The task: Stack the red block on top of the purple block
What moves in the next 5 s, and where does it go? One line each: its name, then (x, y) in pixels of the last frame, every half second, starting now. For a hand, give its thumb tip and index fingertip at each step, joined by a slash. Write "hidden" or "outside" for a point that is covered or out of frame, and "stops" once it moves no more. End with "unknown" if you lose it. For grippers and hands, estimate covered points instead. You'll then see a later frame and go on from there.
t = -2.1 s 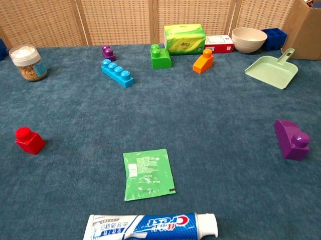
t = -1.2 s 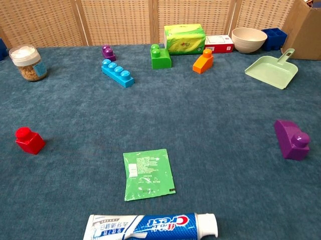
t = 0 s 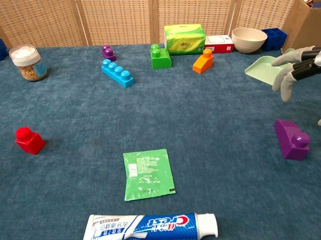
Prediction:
large purple sloped block: (291, 140) (291, 140) (291, 140) (291, 140) (291, 140) (291, 140) (292, 140) (283, 141) (260, 135) (226, 129) (191, 126)
right robot hand: (319, 123)/(286, 100) (319, 130)/(285, 109) (320, 132)/(287, 112) (320, 136)/(293, 117) (315, 142)/(284, 125) (309, 146)/(278, 130) (308, 150)/(283, 136) (296, 152)/(275, 137) (273, 147)/(252, 131) (237, 140)/(218, 124) (200, 136)/(183, 121)

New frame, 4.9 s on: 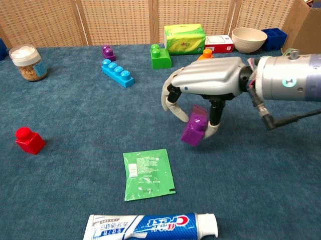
large purple sloped block: (195, 125) (175, 126) (164, 125) stops
left robot hand: outside outside outside outside outside outside outside outside outside (0, 145)/(13, 116) (5, 148)/(23, 121)
right robot hand: (204, 136)/(187, 121) (182, 136)/(167, 121) (171, 136)/(156, 121) (172, 136)/(153, 122) (176, 129)/(142, 109) (212, 94)/(180, 67) (297, 52)/(279, 22) outside outside outside outside

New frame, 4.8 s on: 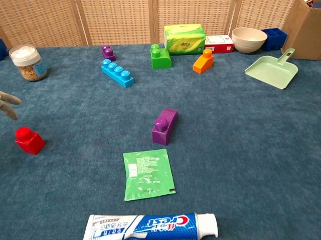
red block: (30, 141) (30, 141) (30, 141) (30, 141) (29, 142) (38, 129) (56, 108) (87, 100) (117, 105) (137, 109) (151, 111)
left robot hand: (0, 146)/(16, 119) (12, 151)/(33, 125) (19, 150)/(37, 128) (21, 150)/(37, 131) (22, 150)/(36, 134) (31, 137)/(45, 121) (49, 116)/(63, 100) (80, 108)/(94, 92) (111, 114)/(124, 97) (131, 117)/(143, 100) (146, 119)/(157, 102)

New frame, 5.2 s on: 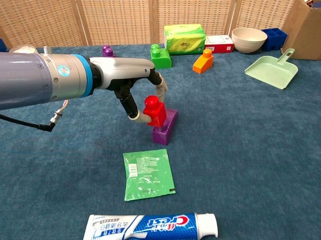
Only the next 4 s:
red block: (155, 112) (160, 114) (161, 116) (162, 117) stops
left robot hand: (150, 119)/(160, 103) (155, 122)/(166, 105) (156, 124)/(167, 107) (157, 126)/(168, 108) (158, 124)/(170, 104) (153, 114)/(173, 80) (91, 94)/(115, 51) outside outside

